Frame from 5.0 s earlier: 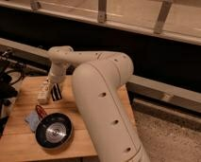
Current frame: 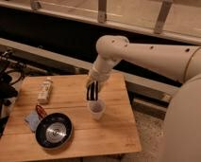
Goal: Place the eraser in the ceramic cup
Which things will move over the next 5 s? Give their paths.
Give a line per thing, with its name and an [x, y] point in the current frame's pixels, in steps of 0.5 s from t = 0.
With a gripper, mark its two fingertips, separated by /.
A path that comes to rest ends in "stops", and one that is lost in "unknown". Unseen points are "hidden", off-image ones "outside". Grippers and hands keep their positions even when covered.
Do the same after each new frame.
black and white striped eraser: [92, 91] [92, 92] [91, 92] [90, 93] [89, 94] [89, 95] [88, 95] [87, 96] [88, 96] [95, 100] [96, 103]
robot's right gripper: [91, 89]/[93, 90] [92, 93]/[93, 94] [91, 95]/[92, 95] [90, 96]/[91, 96] [88, 96]/[90, 97] [95, 100]/[96, 100] [93, 100]/[95, 100] [86, 96]/[87, 97] [86, 95]/[87, 95] [94, 99]/[96, 100] [90, 102]/[101, 104]

